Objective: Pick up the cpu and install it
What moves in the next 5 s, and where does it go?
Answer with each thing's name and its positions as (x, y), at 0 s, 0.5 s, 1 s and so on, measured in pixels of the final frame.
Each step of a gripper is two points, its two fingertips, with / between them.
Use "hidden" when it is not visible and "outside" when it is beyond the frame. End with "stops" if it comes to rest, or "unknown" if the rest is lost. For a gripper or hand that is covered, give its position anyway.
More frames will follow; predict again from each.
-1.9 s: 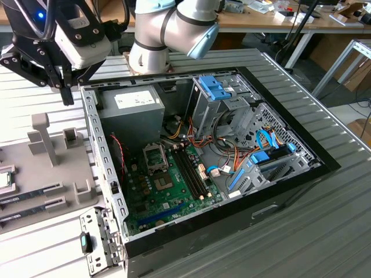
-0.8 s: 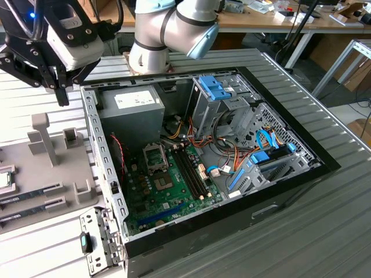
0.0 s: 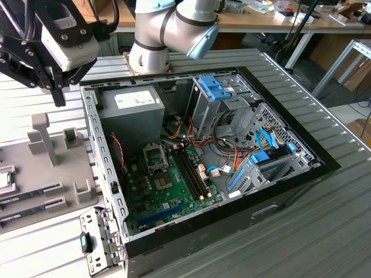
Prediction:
gripper: (61, 102)/(60, 102) (59, 102)/(58, 102) (51, 104)/(50, 104) (45, 105)/(45, 105) (43, 105)/(43, 105) (42, 106)/(41, 106) (41, 106)/(40, 106) (40, 106)/(39, 106) (38, 107)/(38, 107) stops

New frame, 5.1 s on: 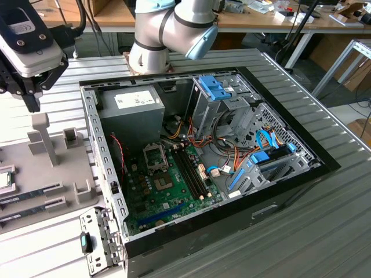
gripper: (36, 108)/(36, 108) (33, 108)/(33, 108) (30, 109)/(30, 110) (27, 111)/(27, 111) (25, 111)/(25, 111) (23, 112)/(22, 112) (20, 113)/(19, 113) (19, 114)/(18, 114) (18, 115)/(17, 115) (16, 116)/(16, 116) (15, 117)/(15, 117)

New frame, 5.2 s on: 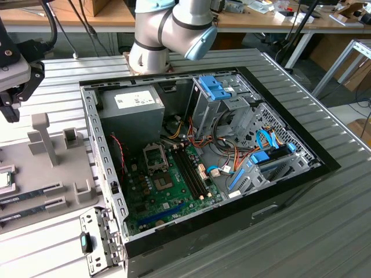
gripper: (15, 118)/(15, 118) (14, 119)/(13, 119) (13, 120)/(12, 120) (11, 121)/(11, 121) (11, 122)/(10, 122) (10, 123)/(10, 123) (10, 125)/(10, 125) (9, 127)/(9, 127) (7, 129)/(7, 129) (4, 132)/(4, 132) (3, 133)/(2, 133)

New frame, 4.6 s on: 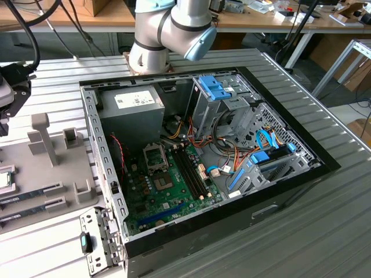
gripper: (4, 132)/(3, 132) (2, 134)/(2, 134) (0, 136)/(0, 136) outside outside outside outside outside outside outside outside

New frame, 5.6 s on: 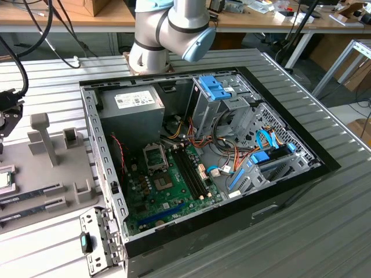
gripper: outside outside (0, 154)/(0, 154) (1, 156)/(0, 156) (1, 158)/(1, 158) (2, 159)/(1, 159) outside outside outside outside outside

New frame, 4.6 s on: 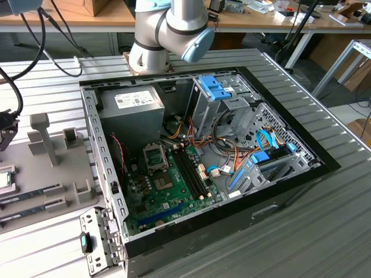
gripper: outside outside outside outside (3, 163)/outside (8, 161)/outside stops

